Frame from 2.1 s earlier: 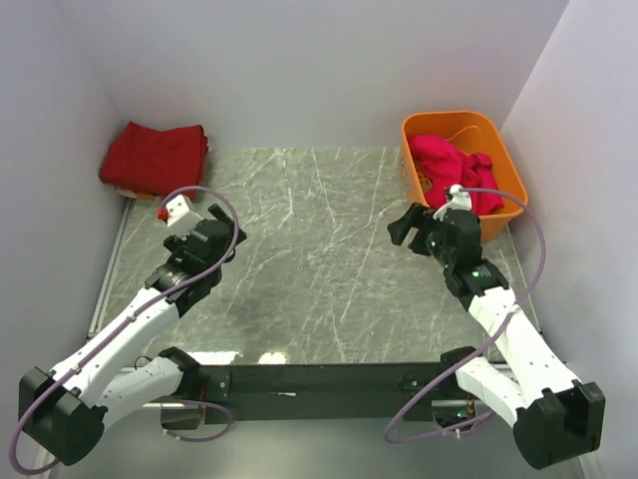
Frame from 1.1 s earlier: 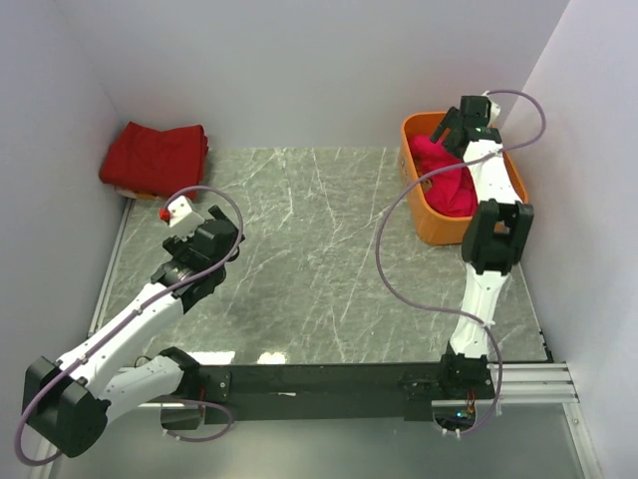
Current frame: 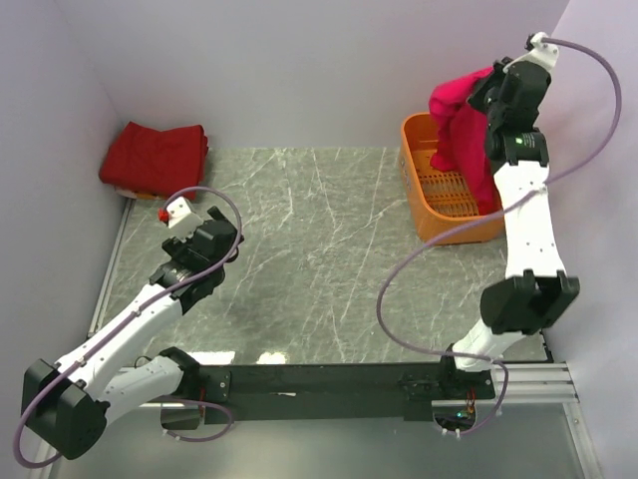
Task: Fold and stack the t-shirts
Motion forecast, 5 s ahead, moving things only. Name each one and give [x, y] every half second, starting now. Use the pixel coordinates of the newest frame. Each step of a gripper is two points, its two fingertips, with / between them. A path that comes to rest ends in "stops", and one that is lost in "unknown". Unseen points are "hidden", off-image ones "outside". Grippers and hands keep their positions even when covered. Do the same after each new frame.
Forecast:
bright pink t-shirt: [467, 135] [377, 120] [267, 174] [298, 243] [298, 245] stops
robot's left gripper: [199, 248]/[228, 227] [198, 245]/[227, 224] [192, 253]/[219, 229] [191, 269]/[217, 243] [192, 288]/[216, 262] [197, 279]/[219, 254] [197, 278]/[219, 253] [198, 269]/[220, 245] [211, 246]/[215, 241] [210, 235]/[210, 235] [193, 261]/[215, 238]
robot's right gripper: [477, 82]/[477, 82] [360, 48]/[360, 48] [295, 57]/[295, 57] [372, 199]/[392, 203] [347, 199]/[367, 199] [331, 190]/[350, 186] [347, 240]/[365, 239] [342, 310]/[362, 308] [350, 224]/[371, 225] [353, 200]/[373, 197] [367, 211]/[371, 210]

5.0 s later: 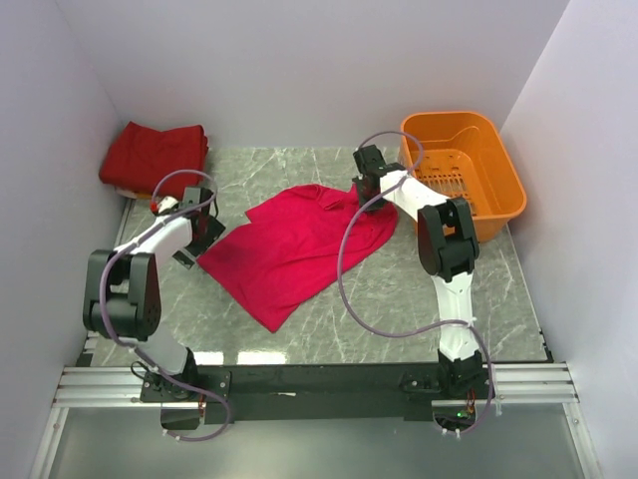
bright pink t-shirt: [295, 249] [295, 251] [293, 244] [287, 221] [282, 235] [280, 269] [287, 280] [287, 280] [287, 280] [286, 279] [285, 271]
robot's left gripper: [193, 262]/[214, 239] [197, 268]/[217, 247] [213, 243]/[213, 243] [186, 184]/[186, 184] [73, 184]/[73, 184] [138, 152]/[138, 152] [179, 194]/[204, 172] [212, 268]/[237, 247] [221, 278]/[246, 258] [220, 268]/[245, 248] [220, 258]/[245, 238]
robot's right gripper: [368, 211]/[370, 211] [371, 219]/[371, 219] [373, 221]/[373, 221] [400, 171]/[400, 171] [490, 182]/[490, 182] [435, 226]/[435, 226] [403, 257]/[428, 265] [355, 263]/[380, 260] [376, 262]/[396, 260] [386, 273]/[398, 271] [397, 266]/[397, 266]

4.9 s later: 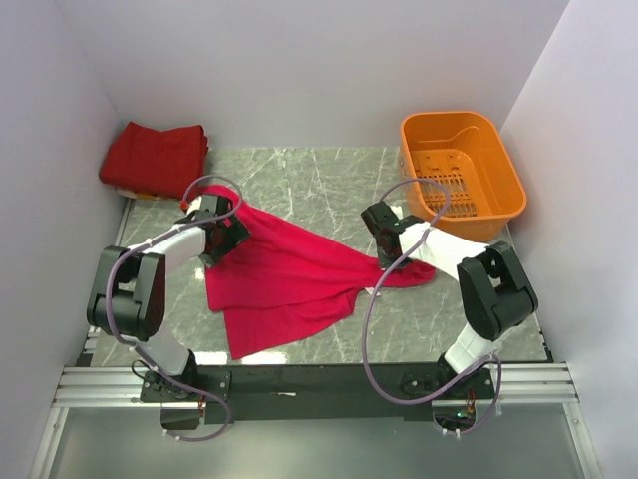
bright pink t-shirt: [285, 273] [285, 258] [285, 257] [285, 257] [285, 256] [296, 243] [310, 226] [274, 240] [349, 280] [312, 282] [304, 272]
robot's left gripper: [220, 260]/[245, 240] [223, 236]/[247, 217] [197, 261]/[220, 236] [205, 298]/[220, 281] [215, 276]/[215, 276] [194, 205]/[194, 205] [117, 147]/[117, 147] [14, 163]/[14, 163] [72, 154]/[72, 154] [190, 185]/[190, 185] [199, 194]/[199, 194]
robot's right gripper: [396, 268]/[396, 268] [403, 248]/[403, 248] [393, 246]/[393, 246] [389, 245]/[389, 245] [388, 246]/[388, 246] [400, 208]/[400, 208] [467, 152]/[467, 152] outside outside [423, 131]/[423, 131] [394, 154]/[394, 154]

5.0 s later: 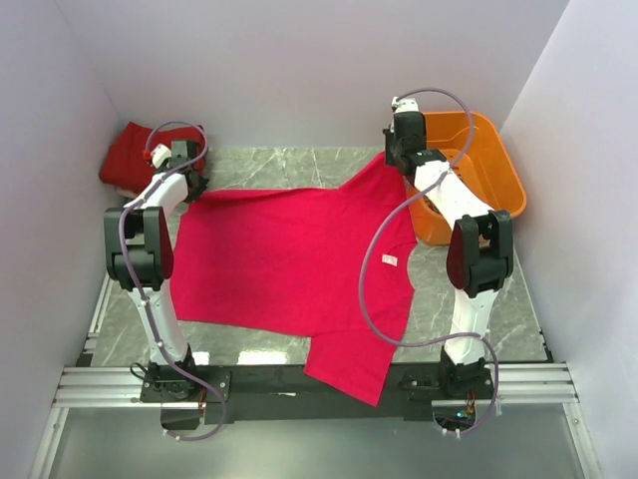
bright pink t-shirt: [304, 271] [302, 276] [299, 280] [297, 283] stops
robot's left gripper: [198, 193]/[198, 193] [196, 202]/[196, 202] [189, 208]/[189, 208] [185, 212]/[185, 212] [183, 216]/[183, 216] [174, 229]/[181, 221] [162, 229]/[184, 206] [193, 222]/[214, 201] [194, 227]/[215, 206] stops
robot's right gripper: [394, 154]/[394, 154] [399, 182]/[399, 182] [404, 210]/[404, 210] [409, 227]/[409, 227] [401, 258]/[401, 258] [392, 276]/[392, 276] [375, 280]/[401, 280] [340, 245]/[365, 246] [331, 256]/[354, 256] [319, 280]/[343, 274] [322, 276]/[348, 266]

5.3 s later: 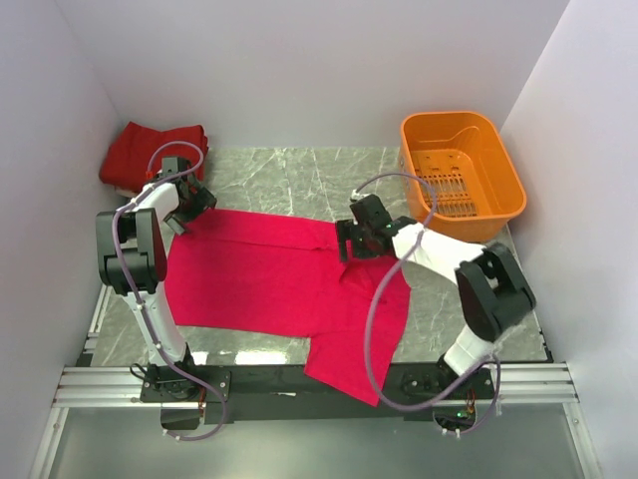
bright pink t-shirt: [296, 285] [296, 285] [295, 286] [295, 284] [295, 274] stops
robot's left gripper: [190, 231]/[212, 210] [190, 231]/[212, 210] [187, 230]/[210, 209] [180, 235]/[202, 213] [179, 231]/[199, 209] [163, 236]/[181, 209] [164, 330]/[174, 296] [167, 323]/[171, 308] [168, 313]/[168, 313] stops
robot's right gripper: [340, 258]/[367, 254] [322, 286]/[346, 280] [339, 259]/[365, 257] [351, 239]/[378, 241] [349, 223]/[375, 226] [348, 209]/[376, 212] [356, 228]/[384, 233] [357, 229]/[385, 234] [353, 267]/[381, 266] [344, 361]/[364, 344] [355, 366]/[368, 355]

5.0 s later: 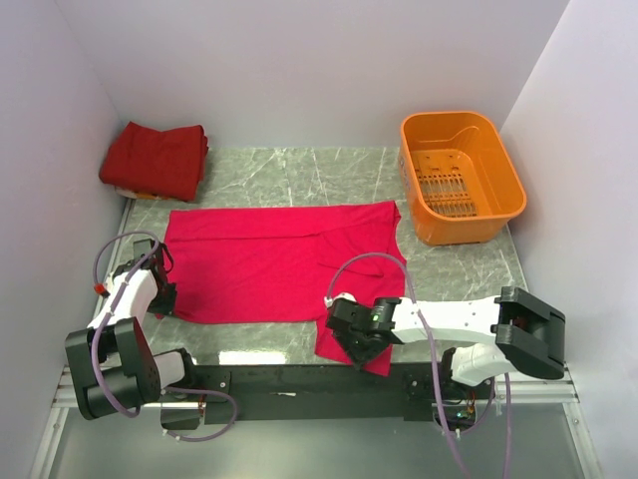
bright pink t-shirt: [294, 273] [290, 267] [284, 260] [282, 250] [282, 247] [282, 243] stops
robot's left gripper: [170, 311]/[170, 311] [171, 313]/[171, 313] [170, 301]/[170, 301] [171, 282]/[171, 282] [169, 263]/[169, 263] [172, 255]/[172, 255] [164, 256]/[174, 229] [166, 239]/[180, 210] [192, 255]/[211, 229] [186, 255]/[205, 229] [191, 233]/[211, 209]
robot's right gripper: [356, 364]/[368, 355] [368, 351]/[368, 351] [362, 294]/[362, 294] [365, 247]/[365, 247] [364, 232]/[364, 232] [367, 229]/[367, 229] [353, 216]/[361, 215] [357, 223]/[379, 221] [328, 242]/[352, 240] [339, 190]/[362, 190] [346, 239]/[373, 242]

